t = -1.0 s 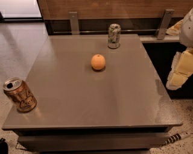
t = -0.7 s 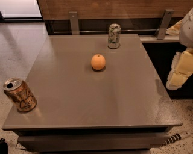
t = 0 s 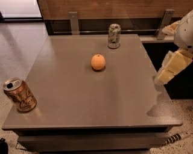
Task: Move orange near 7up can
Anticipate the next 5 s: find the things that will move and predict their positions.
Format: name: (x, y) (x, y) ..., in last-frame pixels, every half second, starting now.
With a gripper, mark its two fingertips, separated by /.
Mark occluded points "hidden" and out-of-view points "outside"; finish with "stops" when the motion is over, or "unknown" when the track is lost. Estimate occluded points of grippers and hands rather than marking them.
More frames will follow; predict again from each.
robot gripper: (157, 82)/(163, 30) (144, 80)/(156, 35) (131, 75)/(149, 37) (124, 71)/(144, 35) (115, 70)/(135, 37) (106, 70)/(124, 40) (98, 71)/(116, 44) (93, 72)/(108, 48) (90, 72)/(101, 56) (91, 69)/(98, 58) (90, 68)/(96, 59)

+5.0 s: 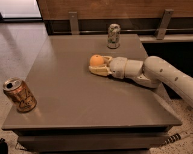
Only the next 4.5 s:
orange: (97, 62) (96, 59) (95, 54) (90, 60) (82, 73) (68, 87) (57, 94) (51, 97) (51, 97) (50, 99)
robot gripper: (90, 68)/(96, 59) (89, 65)/(95, 55) (88, 62)/(94, 51) (82, 68)/(89, 56) (72, 81)/(81, 68) (59, 96)/(67, 81) (48, 104)/(56, 88) (43, 108)/(51, 91) (43, 108)/(51, 91) (41, 112)/(51, 92)

